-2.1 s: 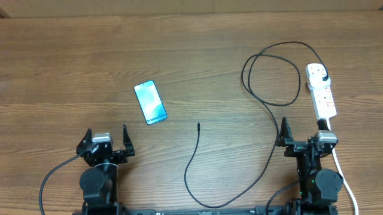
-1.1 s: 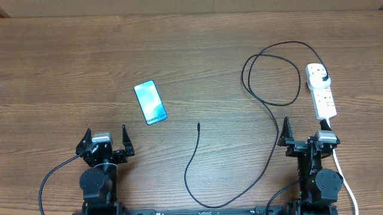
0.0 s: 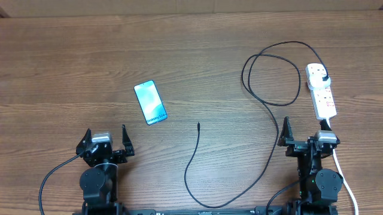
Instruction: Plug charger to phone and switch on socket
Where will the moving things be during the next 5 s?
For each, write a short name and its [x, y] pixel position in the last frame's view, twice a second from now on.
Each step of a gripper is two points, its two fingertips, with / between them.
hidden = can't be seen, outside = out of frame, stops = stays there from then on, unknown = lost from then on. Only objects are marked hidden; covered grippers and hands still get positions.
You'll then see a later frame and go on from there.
robot's left gripper: [91, 131]/[123, 127] [91, 131]/[123, 127] [92, 130]/[124, 127] [93, 130]/[125, 127] [95, 134]/[126, 131] [90, 122]/[124, 120] [93, 112]/[125, 110] [111, 106]/[141, 107] [116, 113]/[146, 106] [117, 109]/[147, 98] [128, 109]/[155, 98]

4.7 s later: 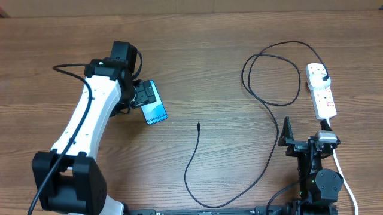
robot's left gripper: [120, 111]/[149, 101] [132, 109]/[159, 98] [133, 105]/[160, 95] [134, 109]/[160, 99] [136, 109]/[161, 100] stops

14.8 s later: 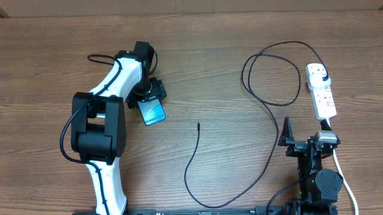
blue-screen smartphone: [149, 103] [149, 103] [149, 103] [149, 103] [149, 103] [149, 103] [149, 103] [149, 103] [149, 101] [149, 97] [153, 96]
robot's left gripper: [138, 107]/[160, 100] [139, 107]/[159, 100] [139, 107]/[159, 100] [140, 107]/[159, 100] [140, 106]/[158, 100] [140, 106]/[158, 100] [140, 106]/[158, 100] [140, 106]/[158, 100] [140, 106]/[158, 100] [140, 100]/[158, 93] [139, 99]/[158, 93]

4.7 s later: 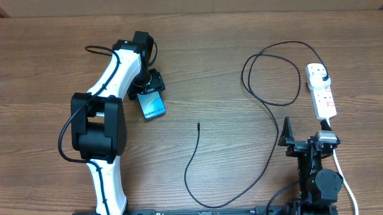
blue-screen smartphone: [148, 96] [155, 96] [162, 96] [175, 93] [193, 85] [198, 79] [195, 76] stops
robot's left gripper: [139, 99]/[158, 92] [140, 100]/[158, 93] [149, 101]/[167, 93] [171, 97]/[186, 86] [191, 91]/[200, 74] [195, 85]/[199, 63] [193, 82]/[196, 60] stops

